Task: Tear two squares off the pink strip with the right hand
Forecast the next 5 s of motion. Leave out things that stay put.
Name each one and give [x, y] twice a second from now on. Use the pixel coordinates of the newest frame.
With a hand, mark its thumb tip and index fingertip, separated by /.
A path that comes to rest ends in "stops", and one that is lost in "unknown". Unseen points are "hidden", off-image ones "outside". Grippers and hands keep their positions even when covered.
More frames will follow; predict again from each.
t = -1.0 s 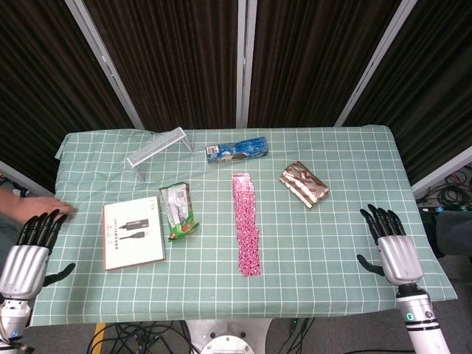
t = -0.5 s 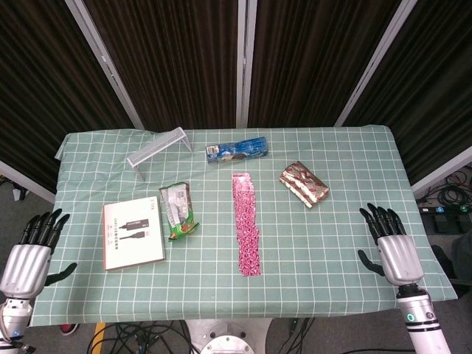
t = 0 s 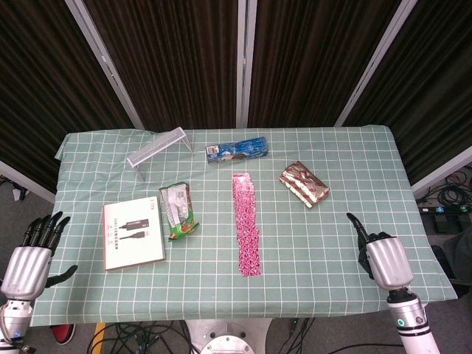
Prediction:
pink patterned card: [250, 262] [250, 262] [250, 262] [250, 262] [251, 260] [261, 257] [275, 256] [288, 251] [291, 251] [292, 246] [296, 237]
left robot hand: [77, 266]/[69, 218] [70, 268]/[61, 219] [67, 267]/[57, 217] [69, 264]/[61, 214] [66, 270]/[58, 220] [70, 271]/[63, 221] [74, 271]/[67, 222] stops
right robot hand: [361, 259]/[347, 214] [318, 275]/[298, 245] [285, 279]/[265, 257] [271, 276]/[254, 256] [267, 277]/[250, 258] [277, 274]/[260, 255] [289, 273]/[275, 253] [306, 269]/[294, 249] [306, 270]/[293, 251] [304, 269]/[292, 250] [307, 260]/[296, 240]

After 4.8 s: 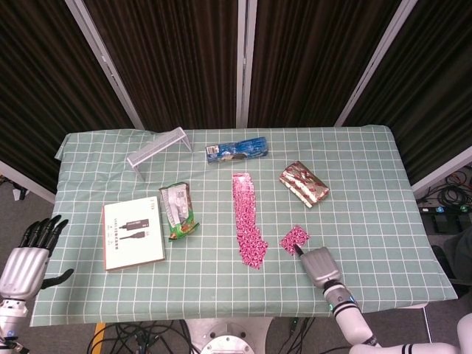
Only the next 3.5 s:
pink patterned card: [294, 240] [299, 231] stops
pink patterned card: [255, 254] [255, 254] [255, 254] [262, 254] [271, 255] [295, 261] [312, 266] [312, 266]
right robot hand: [306, 265]/[295, 245] [309, 253]/[299, 233] [280, 272]/[265, 255] [279, 273]/[265, 255] [283, 274]/[269, 255] [306, 280]/[292, 261] [323, 281]/[307, 258] [322, 277]/[303, 249]

